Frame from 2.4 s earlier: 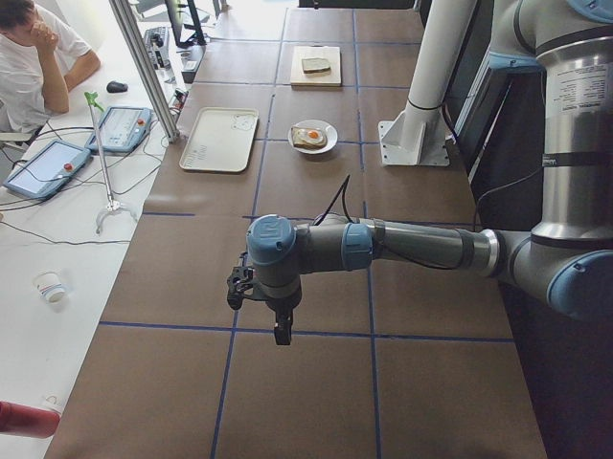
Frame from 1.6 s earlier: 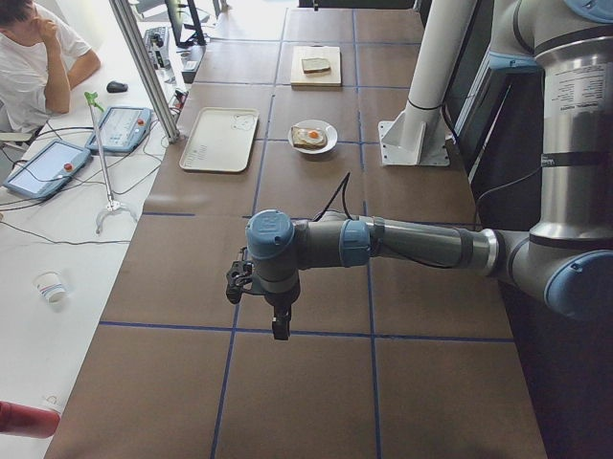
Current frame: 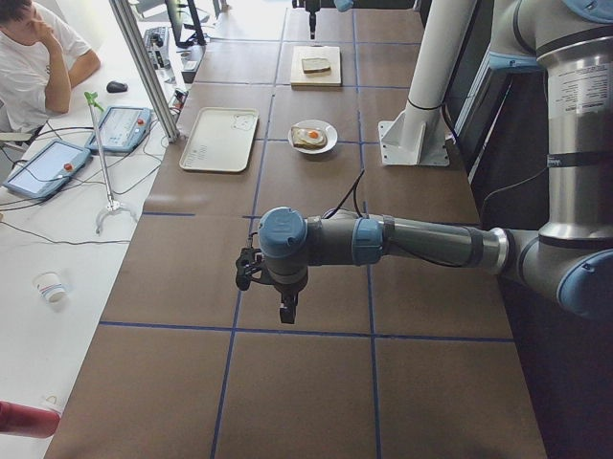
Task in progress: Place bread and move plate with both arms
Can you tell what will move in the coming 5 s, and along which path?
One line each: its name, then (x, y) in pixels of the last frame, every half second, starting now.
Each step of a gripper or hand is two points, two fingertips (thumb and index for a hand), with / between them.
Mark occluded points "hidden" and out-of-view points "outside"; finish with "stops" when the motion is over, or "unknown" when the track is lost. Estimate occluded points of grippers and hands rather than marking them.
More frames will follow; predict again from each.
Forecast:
plain bread slice: (316, 65) (316, 65) (316, 66) (316, 67) (314, 70) (311, 73) (309, 79) (309, 108) (308, 128) stops
robot's right gripper: (314, 42)/(314, 36) (313, 59)/(314, 53) (312, 65)/(313, 60) (312, 64)/(312, 62) (313, 62)/(313, 62) (312, 59)/(312, 59) (307, 70)/(307, 70) (307, 104)/(307, 104) (305, 120)/(305, 120) stops

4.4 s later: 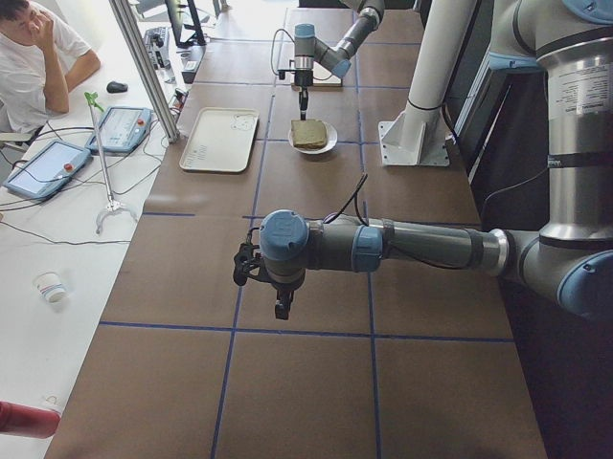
human hand: (32, 26)/(35, 13) (32, 26)/(32, 10) (32, 28)/(28, 15) (32, 30)/(24, 22) (32, 32)/(23, 25) (33, 32)/(27, 24) (35, 33)/(32, 22) (35, 33)/(34, 20) stops
robot's left gripper: (286, 311)/(292, 276) (286, 310)/(292, 275) (284, 307)/(291, 273) (274, 272)/(282, 240) (284, 210)/(284, 183) (294, 171)/(292, 147) (308, 159)/(302, 137) (315, 156)/(310, 135) (317, 149)/(313, 130) (319, 154)/(315, 135) (319, 155)/(315, 136)
robot's right gripper: (305, 123)/(305, 123) (305, 123)/(305, 123) (305, 124)/(305, 124) (305, 116)/(303, 115) (302, 88)/(302, 83) (301, 66)/(303, 60) (303, 50)/(304, 45) stops

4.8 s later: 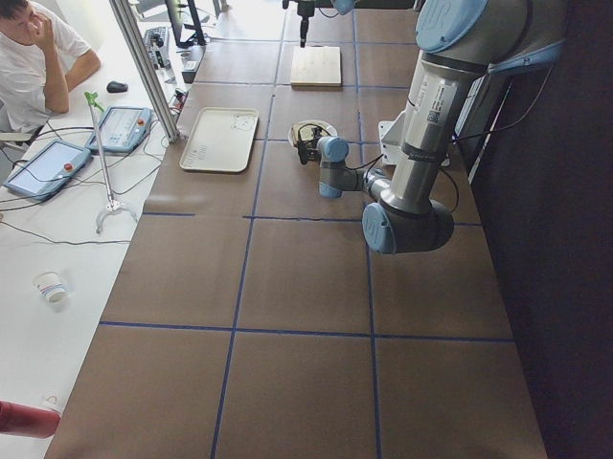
plain bread slice: (309, 132) (309, 132) (309, 132) (309, 132) (309, 132) (309, 131) (296, 126) (275, 117) (250, 116) (224, 125) (222, 128)
round white plate: (312, 137) (312, 137) (312, 137) (312, 137) (312, 137) (312, 136) (300, 130) (281, 122) (256, 121) (230, 130) (227, 133)
toast with fried egg: (309, 137) (309, 137) (309, 137) (309, 137) (309, 137) (309, 136) (296, 131) (276, 123) (251, 121) (225, 130) (223, 133)
human hand: (33, 29)/(31, 15) (42, 30)/(41, 18) (48, 31)/(47, 20) (45, 31)/(43, 21) (42, 31)/(40, 21) (33, 31)/(27, 21) (28, 32)/(22, 22) (26, 32)/(22, 22) (21, 33)/(20, 22) (18, 33)/(21, 21) (27, 33)/(32, 21)
robot's left gripper: (319, 154)/(315, 135) (319, 155)/(315, 140) (319, 155)/(316, 142) (319, 155)/(316, 143) (319, 153)/(318, 145) (319, 148)/(319, 147) (319, 141)/(319, 140) (302, 132)/(302, 131) (263, 129)/(262, 128) (240, 138)/(240, 137) (237, 144)/(237, 143)
robot's right gripper: (304, 50)/(305, 45) (304, 50)/(305, 45) (304, 50)/(305, 45) (305, 50)/(306, 45) (305, 50)/(306, 45) (305, 50)/(306, 45) (305, 50)/(306, 45) (306, 49)/(307, 44) (312, 47)/(313, 42) stops

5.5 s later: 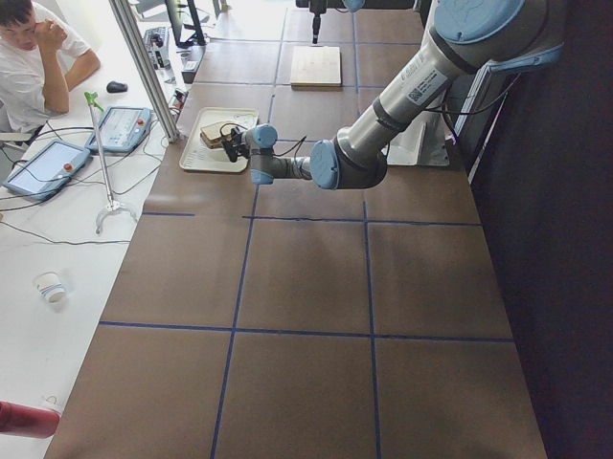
human hand: (36, 33)/(44, 21) (28, 34)/(30, 22) (23, 35)/(20, 24) (18, 36)/(12, 26) (14, 36)/(5, 28) stops
robot's left gripper: (237, 146)/(236, 145) (240, 149)/(235, 139) (247, 148)/(241, 135) (252, 156)/(248, 138) (233, 184)/(234, 164) (219, 240)/(231, 222) (223, 296)/(241, 269) (253, 328)/(265, 294) (281, 326)/(288, 291) (295, 331)/(301, 295) (293, 329)/(299, 293)
robot's right gripper: (316, 46)/(316, 42) (316, 46)/(316, 42) (316, 46)/(316, 42) (314, 45)/(315, 40) (311, 35)/(313, 30) (312, 26)/(314, 20) (319, 14)/(319, 6) (324, 3)/outside (317, 4)/outside stops

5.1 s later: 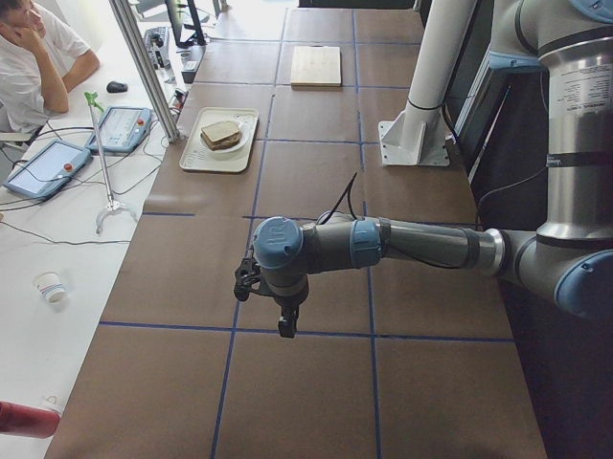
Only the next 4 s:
human hand: (13, 36)/(2, 27) (13, 36)/(2, 27) (13, 36)/(2, 27) (14, 36)/(2, 26) (14, 35)/(3, 26) (16, 37)/(8, 28) (18, 41)/(12, 35) (21, 46)/(15, 45) (23, 51)/(17, 54)

